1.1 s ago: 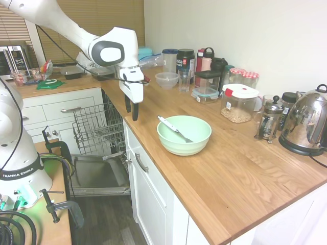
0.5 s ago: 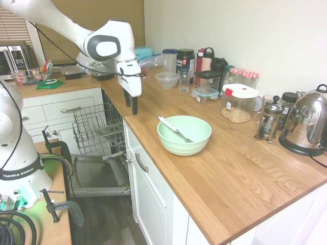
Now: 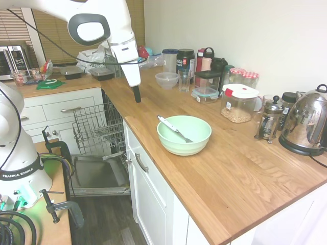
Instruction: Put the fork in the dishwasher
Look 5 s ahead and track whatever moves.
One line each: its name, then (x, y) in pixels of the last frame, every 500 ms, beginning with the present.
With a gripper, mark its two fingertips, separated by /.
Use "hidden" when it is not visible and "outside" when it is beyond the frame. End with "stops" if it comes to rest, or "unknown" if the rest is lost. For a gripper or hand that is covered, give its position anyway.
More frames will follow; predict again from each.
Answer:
white-handled fork: (175, 130) (175, 130) (175, 130) (175, 130) (175, 130) (174, 130) (171, 131) (172, 125) (148, 107) (128, 101) (109, 97)
gripper: (140, 101)/(137, 90) (161, 113)/(161, 100) (172, 126)/(175, 114) (173, 136)/(176, 125) (170, 141)/(173, 130) (171, 139)/(172, 132) (172, 135)/(173, 133) (169, 127)/(169, 126) (146, 108)/(146, 108) (120, 95)/(120, 95) (101, 93)/(101, 93)

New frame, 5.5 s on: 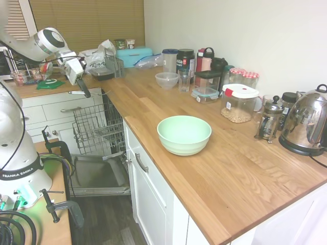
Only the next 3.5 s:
white-handled fork: (89, 93) (89, 103) (93, 111) (97, 117) (100, 123) (101, 130) (101, 132) (101, 134)
gripper: (91, 94)/(91, 94) (91, 102)/(91, 102) (92, 111)/(92, 111) (97, 113)/(97, 113) (102, 125)/(102, 125) (100, 126)/(100, 126) (100, 124)/(99, 126) (89, 102)/(86, 106)

